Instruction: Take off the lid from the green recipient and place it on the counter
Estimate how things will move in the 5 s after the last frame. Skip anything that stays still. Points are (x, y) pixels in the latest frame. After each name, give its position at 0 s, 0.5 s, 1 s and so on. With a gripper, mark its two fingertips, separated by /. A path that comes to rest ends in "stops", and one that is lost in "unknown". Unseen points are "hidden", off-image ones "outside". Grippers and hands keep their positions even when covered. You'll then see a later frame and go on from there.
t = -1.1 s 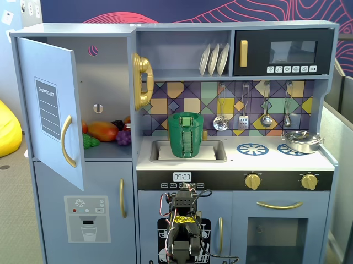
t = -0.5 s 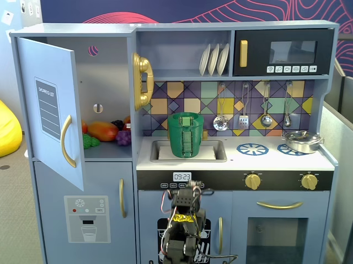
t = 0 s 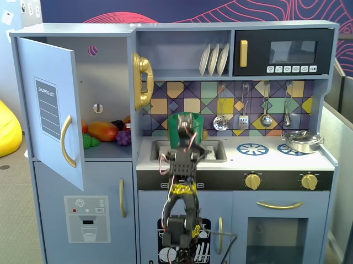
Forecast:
green lid: (186, 119) (186, 119) (186, 119) (186, 119) (186, 119) (186, 119) (192, 117) (225, 111) (251, 132) (255, 152) (254, 153)
black robot gripper: (180, 134)/(194, 135) (179, 124)/(195, 125) (179, 121)/(195, 121) (180, 121)/(196, 121) (181, 121)/(194, 121) (183, 119)/(193, 119) (188, 118)/(196, 118) (216, 113)/(225, 112) (241, 134)/(249, 133) (244, 152)/(254, 153) (235, 154)/(247, 155)

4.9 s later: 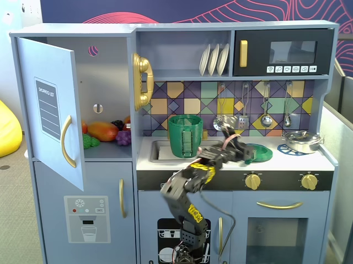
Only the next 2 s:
black robot gripper: (240, 149)/(253, 151) (213, 172)/(223, 172) (186, 194)/(193, 194) (186, 199)/(192, 199) (190, 200)/(196, 200)

